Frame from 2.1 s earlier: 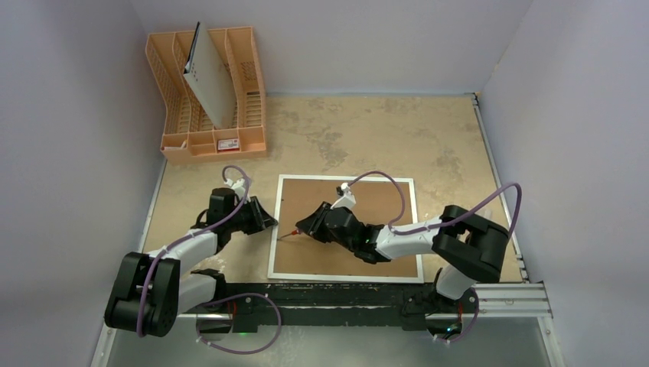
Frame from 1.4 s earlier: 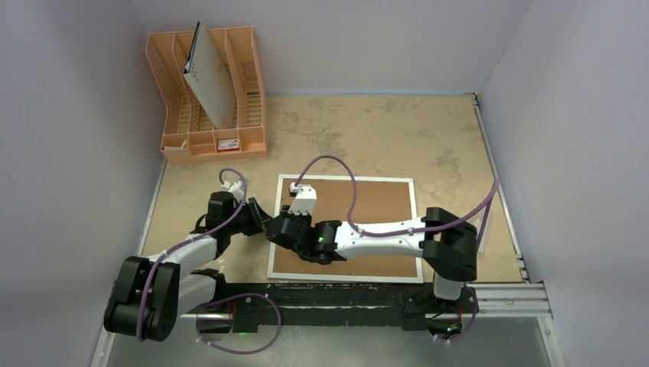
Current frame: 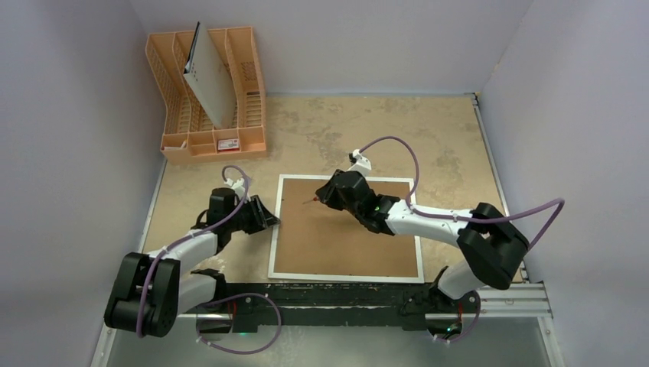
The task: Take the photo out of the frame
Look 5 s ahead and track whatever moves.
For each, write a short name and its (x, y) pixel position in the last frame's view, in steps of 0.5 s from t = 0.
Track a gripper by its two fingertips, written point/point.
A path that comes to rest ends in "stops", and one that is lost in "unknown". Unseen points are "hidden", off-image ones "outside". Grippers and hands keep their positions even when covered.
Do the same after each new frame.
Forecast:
white picture frame: (346, 227) (346, 227) (346, 227) (346, 227) (346, 227) (345, 227) (345, 226) (346, 218) (347, 210) stops
blue and red screwdriver: (321, 198) (306, 193) (306, 194) (306, 195) (306, 196) (305, 195) (303, 194) (300, 191) (295, 186) (287, 183) hidden
robot's right gripper: (318, 191)/(322, 193) (308, 185)/(311, 186) (308, 187)/(311, 188) (306, 187)/(309, 189) (307, 189)/(310, 191) (307, 189)/(310, 191) (304, 189)/(307, 191) (303, 188)/(306, 190) (293, 176)/(297, 177) (281, 175)/(285, 174) (273, 180)/(278, 178)

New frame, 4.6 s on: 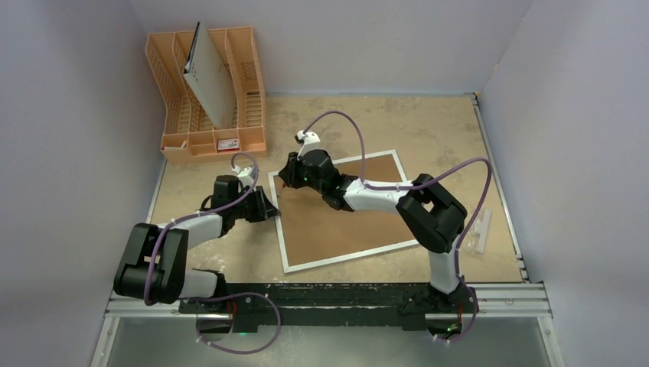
robot's left gripper: (276, 212)/(279, 212) (274, 213)/(277, 213) (273, 213)/(277, 213) (270, 209)/(277, 208) (264, 195)/(273, 192) (267, 190)/(275, 185) stops
robot's right gripper: (279, 175)/(284, 174) (271, 181)/(275, 179) (276, 180)/(281, 178) (290, 178)/(293, 178) (296, 175)/(299, 176) (295, 173)/(298, 174) stops

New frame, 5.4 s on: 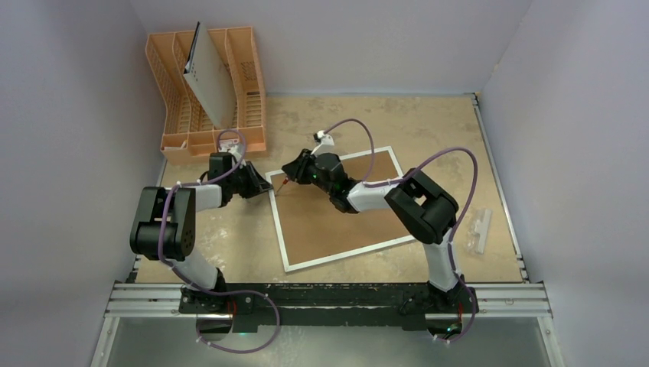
blue and red screwdriver: (287, 179) (282, 179) hidden hidden (419, 161) (426, 170) (432, 177) (435, 178) hidden hidden hidden
robot's left gripper: (269, 187)/(272, 186) (269, 187)/(271, 186) (269, 187)/(271, 186) (269, 187)/(271, 186) (267, 191)/(273, 189) (263, 187)/(270, 185) (263, 193)/(270, 192) (263, 205)/(270, 204) (263, 211)/(270, 209) (265, 204)/(272, 201) (301, 142)/(309, 146)
robot's right gripper: (283, 169)/(286, 169) (272, 172)/(276, 171) (268, 175)/(273, 174) (319, 147)/(323, 147) (409, 149)/(413, 151) (427, 167)/(431, 167) (432, 173)/(437, 173) (431, 172)/(438, 172) (427, 169)/(440, 170) (404, 179)/(420, 185) (406, 195)/(424, 211)

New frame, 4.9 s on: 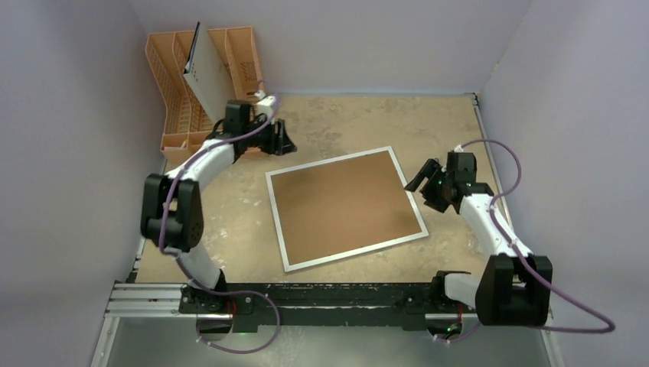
robot's left gripper: (289, 146)/(297, 148) (304, 156)/(311, 160) (305, 159)/(311, 163) (296, 171)/(303, 174) (290, 202)/(298, 204) (283, 221)/(292, 221) (247, 204)/(266, 200) (234, 214)/(254, 203) stops
robot's right gripper: (407, 188)/(425, 201) (403, 213)/(420, 231) (395, 225)/(409, 244) (393, 193)/(407, 212) (386, 155)/(401, 168) (374, 153)/(395, 162) (328, 198)/(353, 198) (291, 243)/(315, 238) (287, 246)/(305, 242) (288, 246)/(300, 243) (291, 246)/(299, 243)

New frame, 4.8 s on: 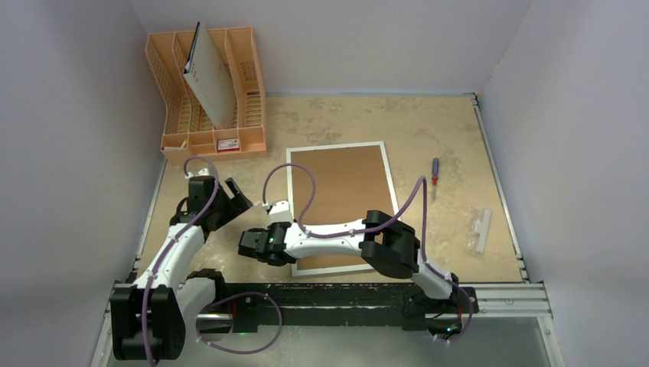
white picture frame: (345, 207) (345, 207) (345, 207) (343, 210) (341, 212) (341, 213) (340, 211) (336, 205) (335, 198) stops
robot's left gripper: (231, 216)/(251, 203) (231, 217)/(250, 204) (241, 219)/(260, 206) (267, 212)/(278, 202) (282, 207)/(290, 198) (292, 199)/(294, 194) (293, 195)/(294, 192) (289, 182)/(291, 180) (290, 172)/(293, 170) stops
robot's right gripper: (291, 246)/(300, 244) (294, 244)/(295, 244) (295, 245)/(295, 245) (295, 247)/(295, 247) (294, 252)/(294, 252) (293, 253)/(293, 253) (293, 251)/(295, 250) (291, 246)/(316, 234) (298, 271)/(313, 242) (298, 267)/(309, 240) (301, 250)/(306, 241)

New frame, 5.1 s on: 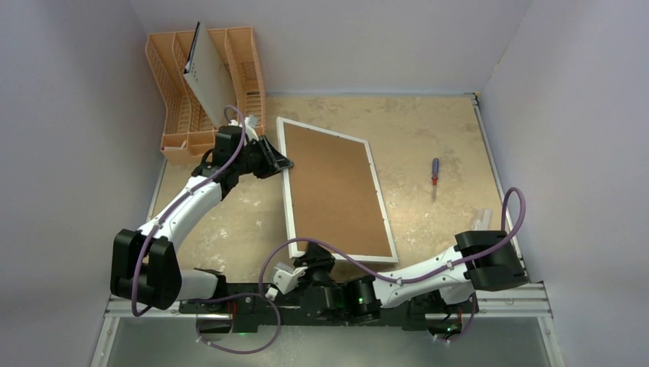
white picture frame: (336, 192) (338, 189) (339, 187) (343, 180) (323, 171) (318, 172) (325, 180) (329, 182) (331, 187) (331, 192) (331, 193)
autumn forest photo: hidden hidden hidden hidden (310, 168) (314, 172) (323, 180) (329, 186) (331, 190) stops
robot's left gripper: (288, 166)/(292, 164) (286, 164)/(295, 159) (271, 148)/(290, 141) (232, 160)/(254, 148) (244, 183)/(265, 170) (261, 190)/(280, 180) (310, 199)/(324, 199) (328, 203)/(343, 206) (330, 207)/(346, 210) (316, 210)/(335, 215) (270, 219)/(295, 220)
robot's right gripper: (305, 245)/(308, 239) (310, 240)/(314, 234) (314, 237)/(318, 231) (320, 229)/(325, 223) (326, 216)/(334, 212) (351, 204)/(354, 204) (360, 221)/(363, 222) (365, 226)/(367, 229) (368, 235)/(370, 237) (368, 241)/(370, 245) (369, 242)/(371, 246)

